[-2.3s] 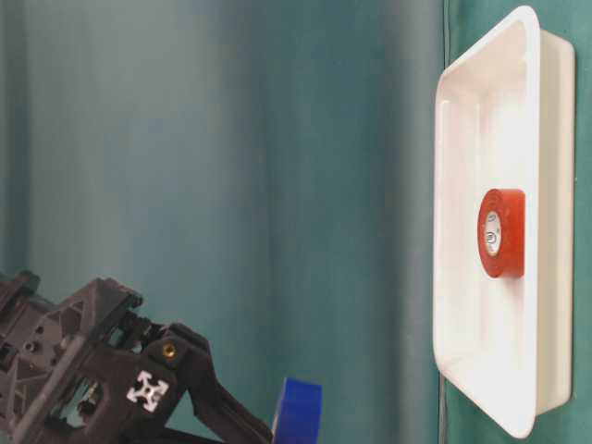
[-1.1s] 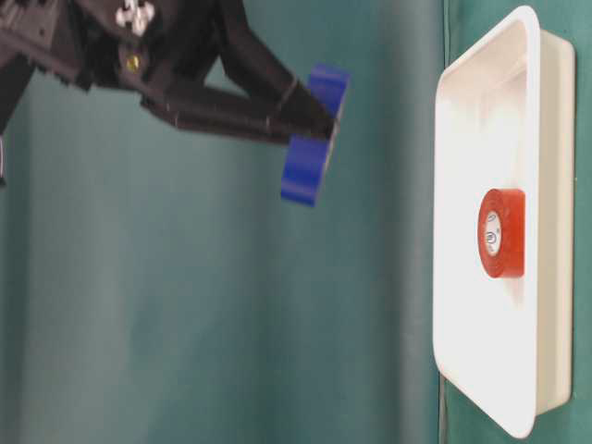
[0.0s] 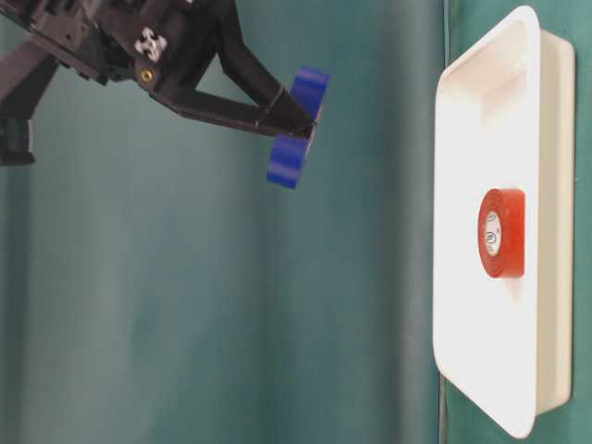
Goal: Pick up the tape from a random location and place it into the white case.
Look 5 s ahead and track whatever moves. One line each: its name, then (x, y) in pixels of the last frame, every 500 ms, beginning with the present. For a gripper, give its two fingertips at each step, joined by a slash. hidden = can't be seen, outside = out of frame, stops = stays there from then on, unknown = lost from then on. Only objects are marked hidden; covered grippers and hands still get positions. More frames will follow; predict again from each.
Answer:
blue tape roll: (299, 128) (300, 125) (302, 122) (302, 123) (308, 124) (329, 125) (408, 128) (486, 131) (500, 128) (508, 126) (512, 124)
right gripper: (315, 129)/(311, 125) (315, 132)/(311, 129) (315, 133)/(312, 130) (315, 133)/(312, 130) (322, 135)/(318, 132) (344, 136)/(341, 134) (429, 139)/(424, 136) (513, 140)/(507, 138) (524, 137)/(518, 135) (530, 135)/(523, 133) (461, 130)/(455, 131)

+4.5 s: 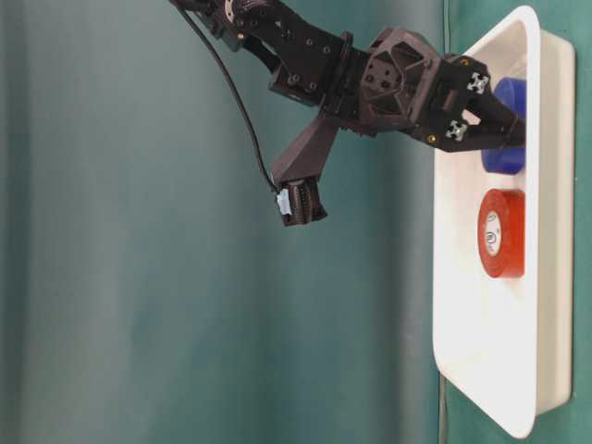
right gripper: (531, 135)/(524, 133) (462, 130)/(456, 131) (386, 122)/(380, 125) (365, 120)/(358, 127) (348, 94)/(331, 109) (325, 68)/(300, 89) outside outside outside outside outside

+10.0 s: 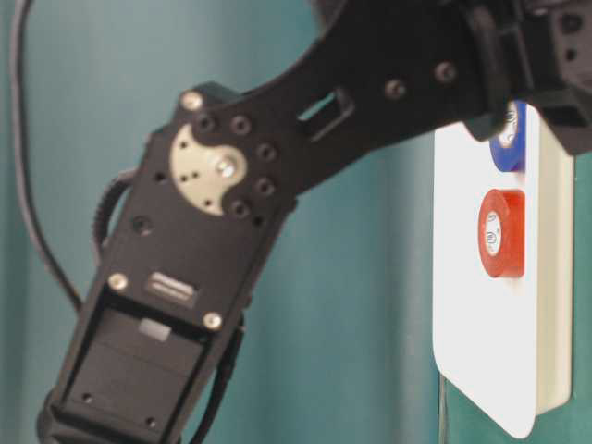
teal tape roll: hidden hidden hidden hidden hidden hidden hidden (249, 11) (243, 68) (237, 134) (241, 220)
left gripper: outside outside outside outside outside outside outside (264, 0)/(268, 0) (261, 68)/(261, 63) (258, 148)/(252, 138) (262, 241)/(255, 229)

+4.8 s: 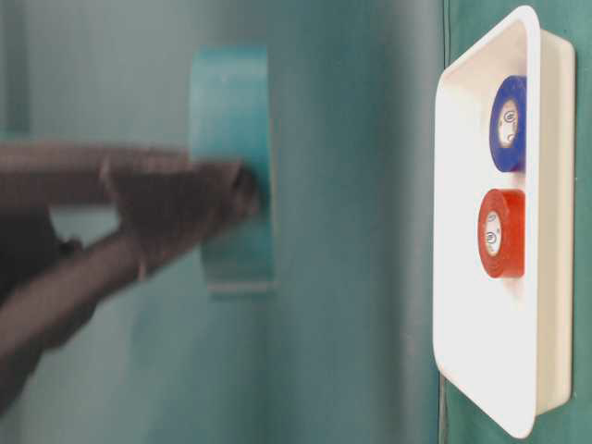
teal tape roll: (233, 170) (250, 277) (267, 383) (279, 396) (288, 352) (297, 308) (303, 302) (311, 304) (329, 305) (448, 309) (481, 323)
left gripper: (256, 191)/(248, 178) (269, 297)/(263, 288) (282, 403)/(279, 398) (292, 410)/(290, 406) (301, 354)/(298, 351) (309, 298)/(306, 295) (316, 290)/(311, 287) (324, 292)/(320, 289) (343, 293)/(338, 290) (469, 298)/(464, 295) (506, 314)/(500, 310)

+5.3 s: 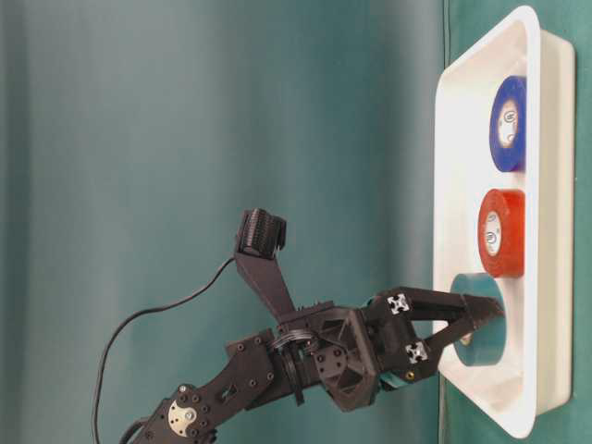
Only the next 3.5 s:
teal tape roll: (478, 319) (518, 317) stops
left gripper: (503, 310)/(498, 305) (512, 308)/(505, 300) (452, 302)/(445, 295) (391, 297)/(385, 289) (382, 301)/(375, 291) (422, 302)/(409, 283) (376, 335)/(362, 306) (332, 364)/(317, 326)

